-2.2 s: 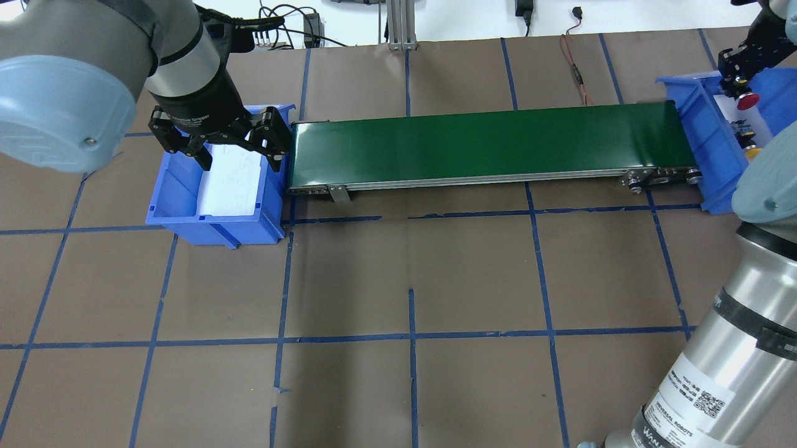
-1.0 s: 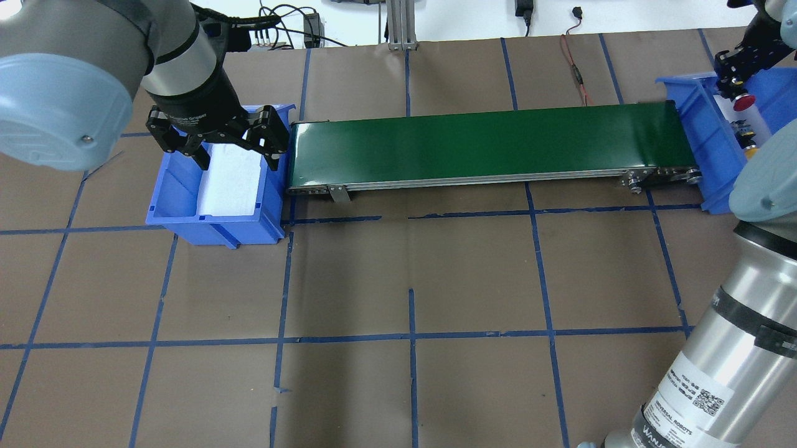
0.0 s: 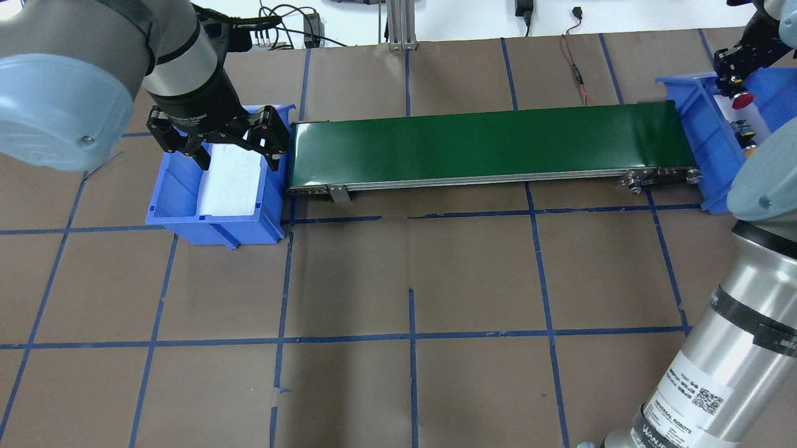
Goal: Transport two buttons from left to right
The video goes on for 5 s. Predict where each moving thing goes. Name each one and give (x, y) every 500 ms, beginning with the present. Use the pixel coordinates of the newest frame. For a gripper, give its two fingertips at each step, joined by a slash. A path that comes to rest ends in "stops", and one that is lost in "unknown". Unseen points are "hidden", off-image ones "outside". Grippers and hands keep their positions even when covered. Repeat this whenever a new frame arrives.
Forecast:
red push button: (740, 98) (735, 102) (734, 103) (730, 107) (726, 112) stops
robot's right gripper: (722, 85)/(737, 82) (717, 90)/(732, 87) (713, 92)/(734, 88) (709, 89)/(748, 82) (690, 79)/(733, 72) (657, 73)/(703, 64) (601, 72)/(651, 60) (546, 120)/(604, 108) (539, 105)/(602, 99) (538, 102)/(602, 100) (535, 107)/(600, 105)

